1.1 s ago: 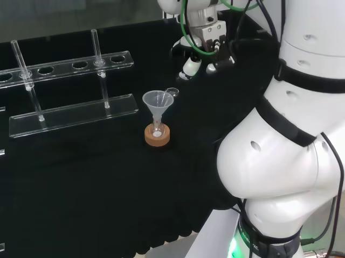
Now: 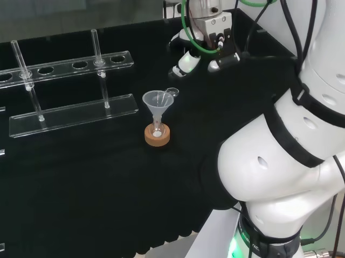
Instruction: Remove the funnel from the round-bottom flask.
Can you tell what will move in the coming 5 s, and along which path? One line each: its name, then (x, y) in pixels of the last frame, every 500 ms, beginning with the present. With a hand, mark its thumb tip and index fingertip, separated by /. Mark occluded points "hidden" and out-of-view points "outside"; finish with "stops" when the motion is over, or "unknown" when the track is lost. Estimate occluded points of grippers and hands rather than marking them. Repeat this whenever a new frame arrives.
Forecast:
white and black robot hand: (170, 75)/(168, 51) (155, 90)/(152, 61) (150, 102)/(147, 72) (151, 111)/(140, 79) (151, 113)/(135, 79) (151, 106)/(132, 71) (152, 107)/(133, 71) (152, 113)/(133, 80) (153, 113)/(134, 80) (154, 111)/(136, 79) (153, 109)/(135, 77)

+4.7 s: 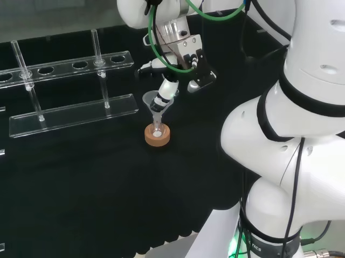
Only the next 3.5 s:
translucent plastic funnel: (158, 105) (158, 105) (158, 105) (158, 105) (158, 105) (158, 105) (157, 97) (156, 88)
white and black robot hand: (154, 110)/(137, 78) (153, 109)/(134, 76) (154, 105)/(136, 74) (154, 114)/(138, 85) (155, 119)/(141, 93) (156, 120)/(147, 97) (155, 112)/(149, 94) (154, 102)/(149, 85)

